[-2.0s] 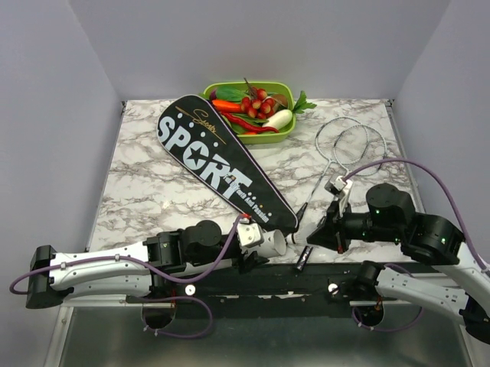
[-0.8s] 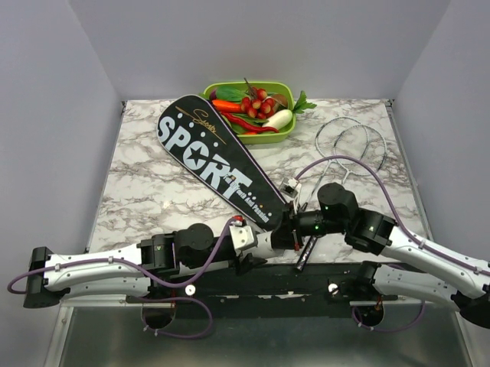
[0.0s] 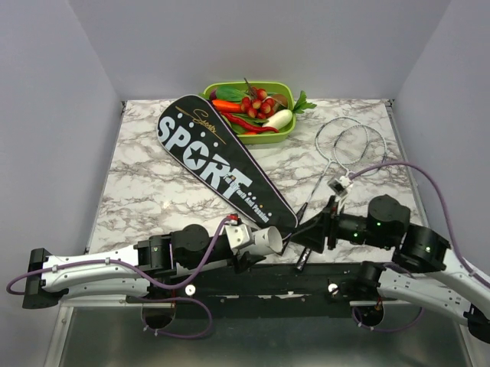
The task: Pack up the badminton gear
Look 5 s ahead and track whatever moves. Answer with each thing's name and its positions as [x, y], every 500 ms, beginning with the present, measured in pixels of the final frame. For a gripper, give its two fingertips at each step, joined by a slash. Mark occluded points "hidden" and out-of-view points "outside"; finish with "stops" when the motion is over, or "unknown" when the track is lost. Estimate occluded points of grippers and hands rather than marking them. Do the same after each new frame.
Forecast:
translucent tube cap: hidden hidden hidden hidden hidden hidden hidden hidden hidden [298, 215] [285, 229]
robot's right gripper: [291, 237]/[297, 228] [311, 214]/[330, 214] [330, 196]/[346, 202] [340, 200]/[352, 205] [339, 200]/[348, 204] [339, 201]/[343, 202] [340, 202]/[340, 202] [341, 198]/[341, 198] [328, 188]/[328, 188] [294, 220]/[294, 220] [280, 238]/[280, 238]

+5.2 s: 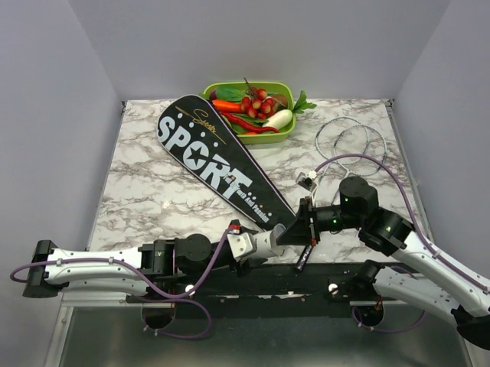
translucent tube cap: [279, 236] [276, 239] [274, 241] [273, 241] [273, 240] [272, 240] [272, 240] [272, 241] [271, 242] [269, 242] [265, 243]
robot's left gripper: [259, 235]/[267, 258] [258, 235]/[266, 258] [257, 235]/[265, 258] [256, 235]/[265, 258] [256, 235]/[265, 258] [256, 234]/[264, 258] [256, 234]/[264, 258] [255, 235]/[263, 259] [256, 236]/[264, 259] [255, 235]/[263, 259] [251, 237]/[257, 262]
robot's right gripper: [277, 242]/[277, 242] [274, 246]/[274, 246] [271, 250]/[271, 250] [270, 248]/[270, 248] [272, 248]/[272, 248] [269, 248]/[269, 248] [267, 247]/[267, 247] [268, 248]/[268, 248] [267, 248]/[267, 248] [264, 247]/[264, 247] [262, 247]/[261, 243]

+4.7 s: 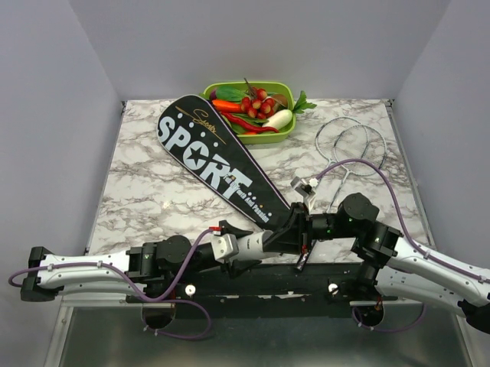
white shuttlecock tube: [211, 258] [208, 260] [207, 258] [208, 258] [208, 258] [203, 257] [197, 248] [216, 196] [204, 168] [180, 175] [153, 191]
translucent tube cap: [268, 242] [263, 244] [262, 243] [262, 242] [261, 242] [257, 240] [247, 222] [216, 167] hidden hidden hidden
robot's left gripper: [254, 236]/[262, 260] [249, 237]/[255, 262] [248, 235]/[255, 259] [246, 234]/[254, 258] [245, 234]/[253, 258] [242, 233]/[250, 258] [231, 218]/[244, 239] [207, 169]/[230, 183] [212, 127]/[232, 137] [161, 129]/[180, 130] [144, 147]/[167, 151]
robot's right gripper: [262, 247]/[262, 245] [261, 247]/[261, 243] [260, 246]/[260, 246] [264, 252]/[264, 252] [261, 252]/[261, 252] [251, 252]/[251, 252] [248, 230]/[250, 229] [285, 208]/[299, 204] [281, 226]/[295, 221] [267, 253]/[279, 248] [257, 259]/[269, 254]

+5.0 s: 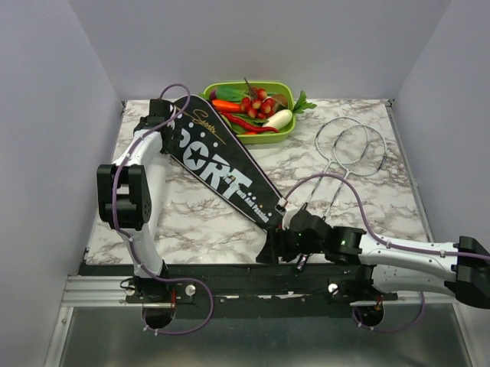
white shuttlecock tube: [153, 191] [132, 193] [110, 194] [106, 195] stops
black SPORT racket bag: [220, 162] [220, 162] [220, 162] [220, 162] [219, 162] [219, 159] [236, 126] [250, 130] [250, 158] [271, 165] [270, 174]
robot's left gripper: [144, 147]/[167, 151] [140, 121]/[167, 122] [188, 175]/[213, 179] [196, 187]/[220, 193] [198, 192]/[221, 199] [198, 192]/[221, 199] [198, 193]/[221, 200] [194, 191]/[217, 198] [193, 191]/[217, 198] [204, 191]/[226, 201] [210, 193]/[231, 202]
robot's right gripper: [257, 259]/[269, 254] [251, 254]/[265, 249] [267, 188]/[288, 187] [257, 178]/[275, 175] [248, 176]/[260, 176] [238, 185]/[238, 185] [236, 170]/[236, 170] [256, 161]/[256, 161] [234, 183]/[240, 189] [267, 178]/[282, 184] [268, 199]/[286, 202]

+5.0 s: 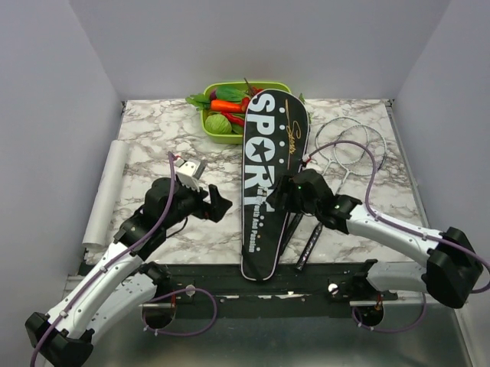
black SPORT racket bag: [270, 174] [270, 174] [270, 174] [270, 174] [269, 174] [261, 164] [259, 161] stops
robot's left gripper: [210, 193]/[231, 202] [214, 197]/[236, 208] [239, 211]/[262, 224] [251, 207]/[276, 218] [234, 210]/[260, 219] [223, 213]/[249, 221] [224, 219]/[247, 231] [233, 219]/[255, 232] [236, 220]/[253, 231] [241, 225]/[242, 226] [243, 221]/[243, 221]
robot's right gripper: [268, 199]/[287, 201] [264, 191]/[283, 195] [291, 220]/[311, 223] [289, 223]/[301, 226] [278, 222]/[284, 224] [254, 205]/[263, 210] [275, 208]/[287, 213] [287, 219]/[299, 223] [289, 223]/[301, 228] stops

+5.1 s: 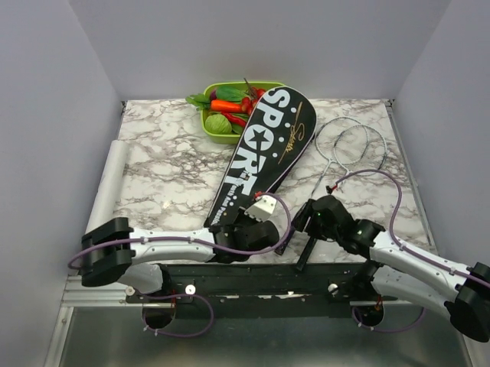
black SPORT racket bag: [260, 161] [263, 162] [266, 165] [266, 166] [266, 166] [267, 162] [265, 150] [265, 146] [265, 149] [264, 157] [263, 168]
badminton racket with black handle: [337, 193] [337, 193] [337, 193] [337, 193] [343, 184] [337, 204] [339, 222] [326, 238] [308, 227] [291, 201] [278, 182]
robot's left gripper: [246, 217]/[246, 217] [247, 209]/[247, 209] [247, 207]/[247, 207] [246, 208]/[246, 208] [245, 208]/[245, 208] [246, 200]/[246, 200] [239, 178]/[239, 178] [240, 169]/[240, 169] [242, 175]/[242, 175] [250, 206]/[250, 206] [266, 223]/[266, 223]
robot's right gripper: [293, 222]/[306, 227] [313, 195]/[329, 204] [332, 195]/[346, 204] [333, 201]/[334, 202] [339, 195]/[339, 195] [335, 214]/[335, 214] [341, 228]/[341, 228] [331, 245]/[331, 245] [308, 230]/[308, 230] [288, 197]/[288, 197] [278, 182]/[278, 182]

